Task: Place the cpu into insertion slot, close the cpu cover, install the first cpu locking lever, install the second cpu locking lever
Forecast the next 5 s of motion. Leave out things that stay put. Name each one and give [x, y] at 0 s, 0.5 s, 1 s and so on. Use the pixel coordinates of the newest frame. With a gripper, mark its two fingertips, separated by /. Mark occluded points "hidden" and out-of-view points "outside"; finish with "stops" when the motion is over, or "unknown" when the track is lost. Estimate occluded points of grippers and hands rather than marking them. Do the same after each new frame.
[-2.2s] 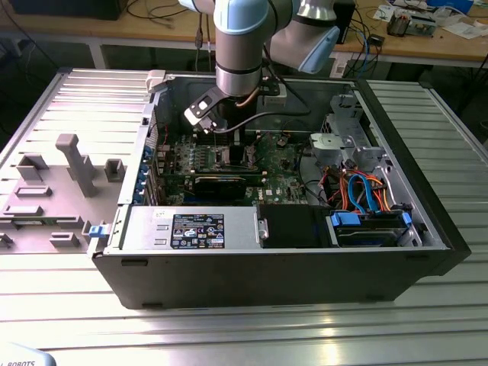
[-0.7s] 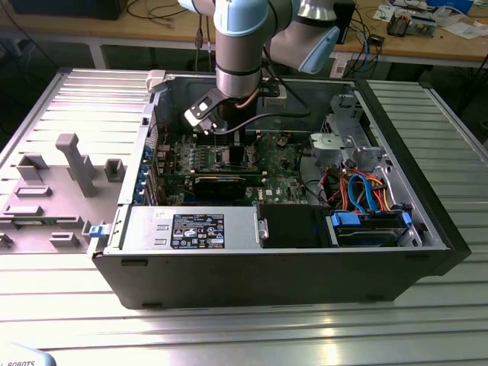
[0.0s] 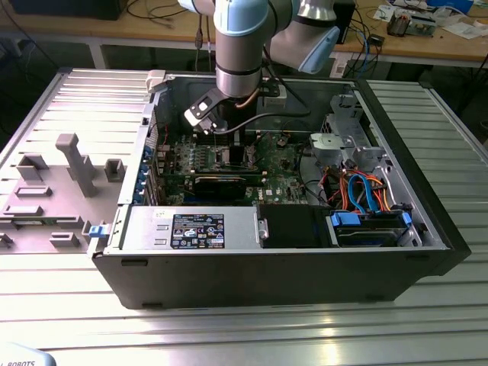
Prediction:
gripper: [235, 167]/[234, 150] [235, 165]/[235, 149] [235, 160]/[235, 144] [235, 154]/[234, 146] [235, 151]/[235, 149] stops

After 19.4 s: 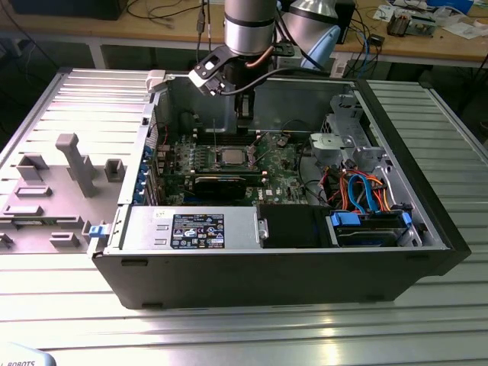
gripper: [242, 133]/[242, 133] [242, 133]/[242, 133] [244, 133]/[244, 133] [244, 133]/[244, 133] [244, 133]/[244, 133] [245, 132]/[245, 132] [245, 132]/[245, 131] [247, 132]/[247, 131] [250, 132]/[250, 132] [252, 132]/[252, 132] [255, 132]/[255, 132]

